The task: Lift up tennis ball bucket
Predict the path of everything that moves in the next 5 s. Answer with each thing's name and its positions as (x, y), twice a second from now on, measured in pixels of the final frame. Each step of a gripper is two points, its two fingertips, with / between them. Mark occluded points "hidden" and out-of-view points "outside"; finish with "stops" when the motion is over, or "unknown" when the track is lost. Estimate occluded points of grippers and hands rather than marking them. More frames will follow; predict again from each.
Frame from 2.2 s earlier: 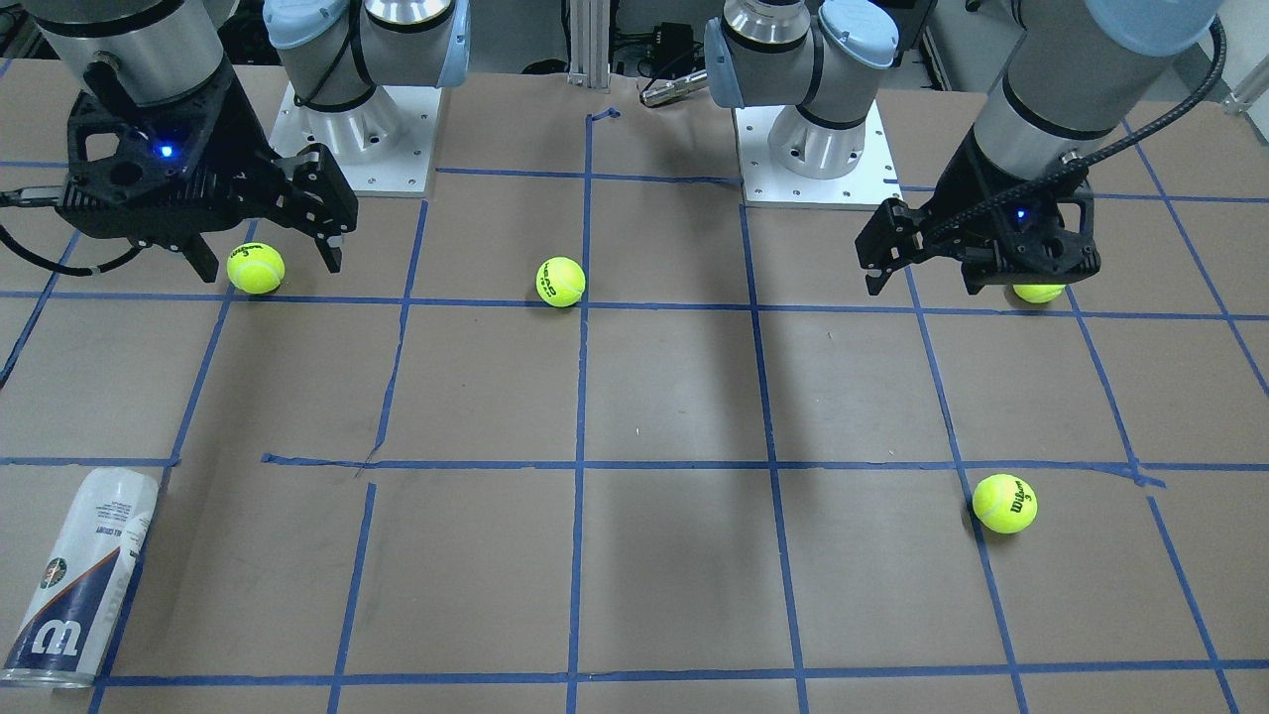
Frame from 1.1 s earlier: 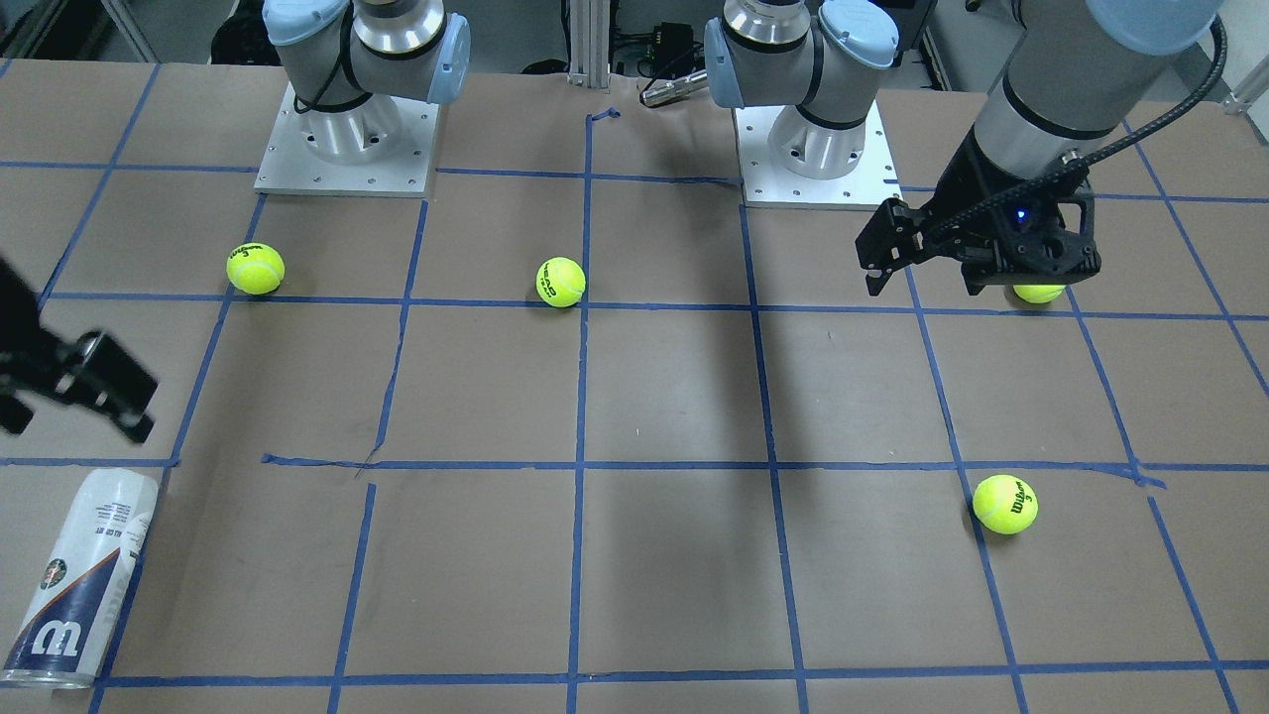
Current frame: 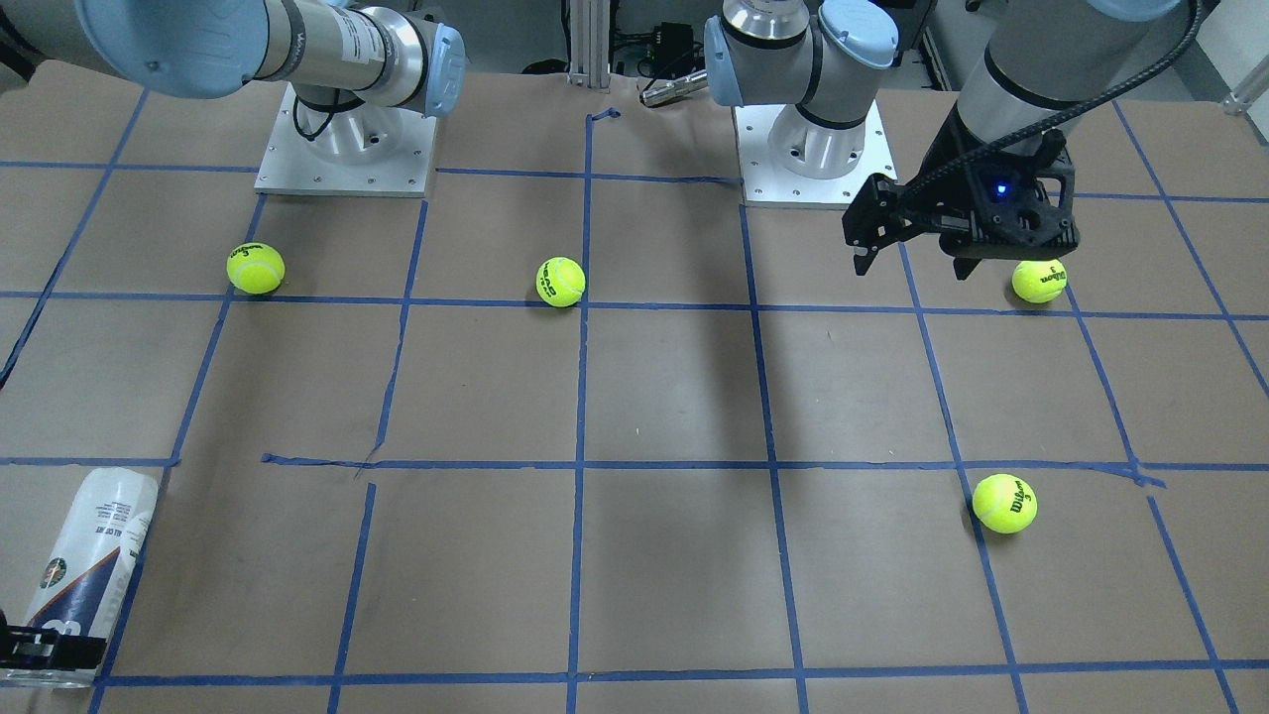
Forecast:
clear tennis ball can with white label: (83, 575) (83, 575) (79, 572) (199, 542) (360, 503) (521, 464) (582, 468) (609, 466) (625, 466) stops
robot's left gripper: (953, 273)/(862, 270) (950, 271)/(859, 269) (950, 264)/(861, 265) (952, 260)/(863, 263) (949, 259)/(860, 261) (968, 263)/(876, 265) (971, 262)/(881, 265) (975, 261)/(885, 265) (989, 257)/(901, 262) (956, 302)/(876, 306) (859, 411)/(795, 409)
robot's right gripper: (97, 654)/(10, 646) (105, 659)/(20, 654) (99, 660)/(28, 657) (159, 622)/(87, 639) (451, 532)/(396, 579) (623, 450)/(610, 507) (680, 434)/(684, 487) (684, 427)/(686, 490) (628, 417)/(612, 497) (471, 317)/(415, 406) (377, 291)/(300, 373)

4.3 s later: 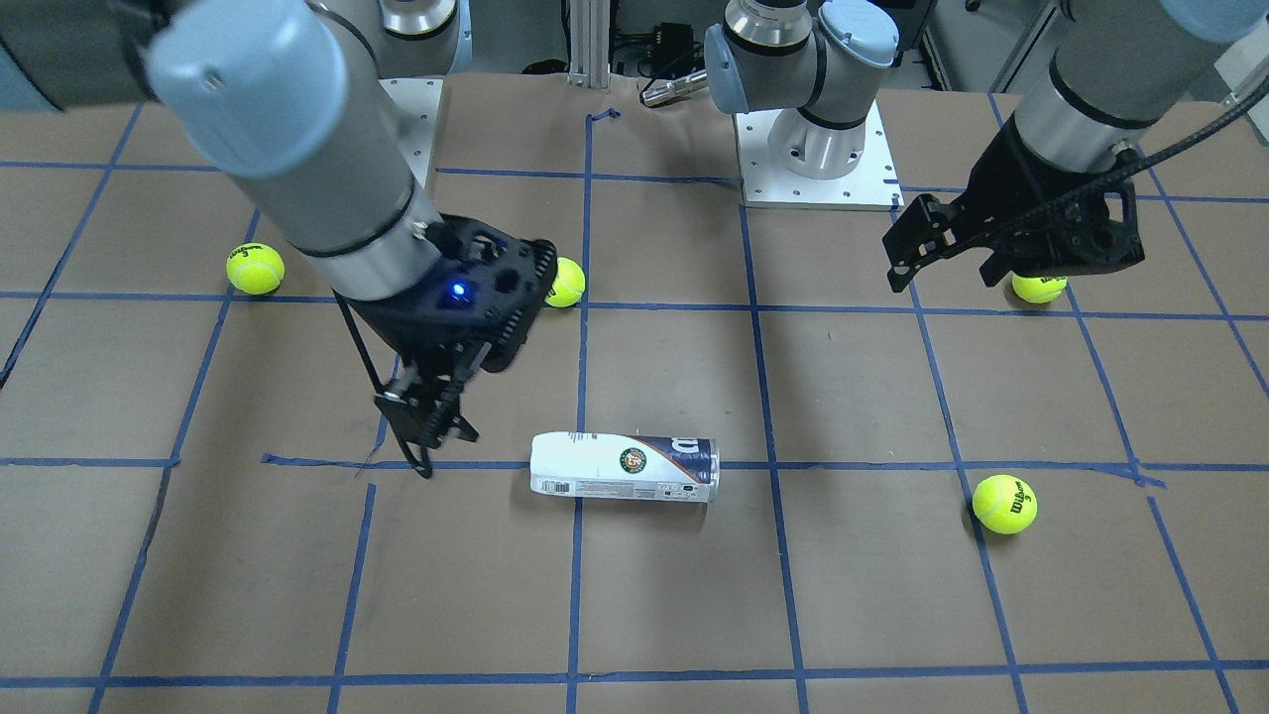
clear tennis ball can with white label: (625, 468) (625, 468) (625, 468) (625, 468) (625, 468) (617, 469) (617, 474) (682, 508) (747, 541) (808, 573) (779, 560)
robot's left gripper: (979, 278)/(895, 284) (890, 380)/(821, 380) (804, 451)/(749, 447) (741, 473)/(689, 466) (718, 473)/(667, 467) (700, 473)/(653, 465) (674, 476)/(650, 474) (685, 516)/(680, 517) (773, 560)/(769, 562) (789, 563)/(783, 563) (715, 547)/(709, 546)
robot's right gripper: (522, 349)/(480, 437) (381, 302)/(305, 387) (378, 269)/(293, 343) (348, 262)/(239, 303) (318, 272)/(207, 272) (313, 242)/(215, 224) (352, 209)/(250, 196) (335, 197)/(226, 183) (277, 205)/(151, 192) (323, 211)/(202, 214) (338, 210)/(218, 222)

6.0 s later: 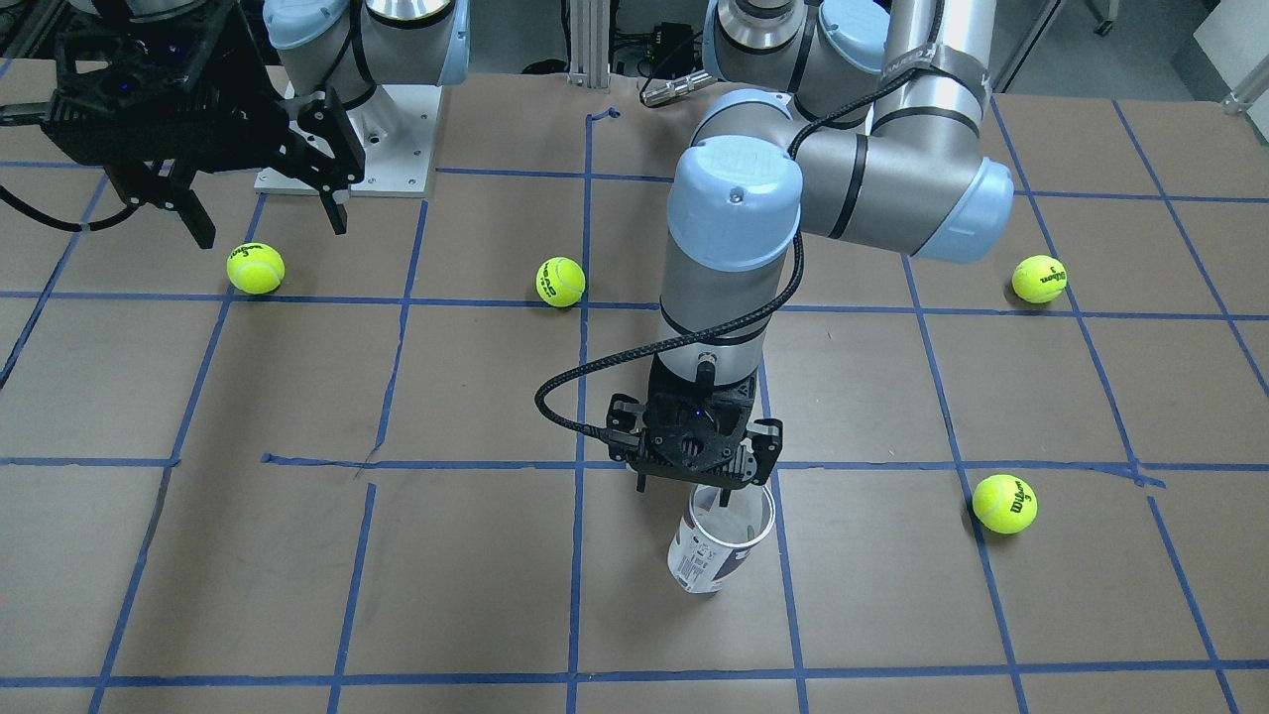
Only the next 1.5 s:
robot's left gripper: (715, 499)/(651, 488) (840, 406)/(734, 397) (971, 325)/(869, 328) (985, 281)/(891, 281)

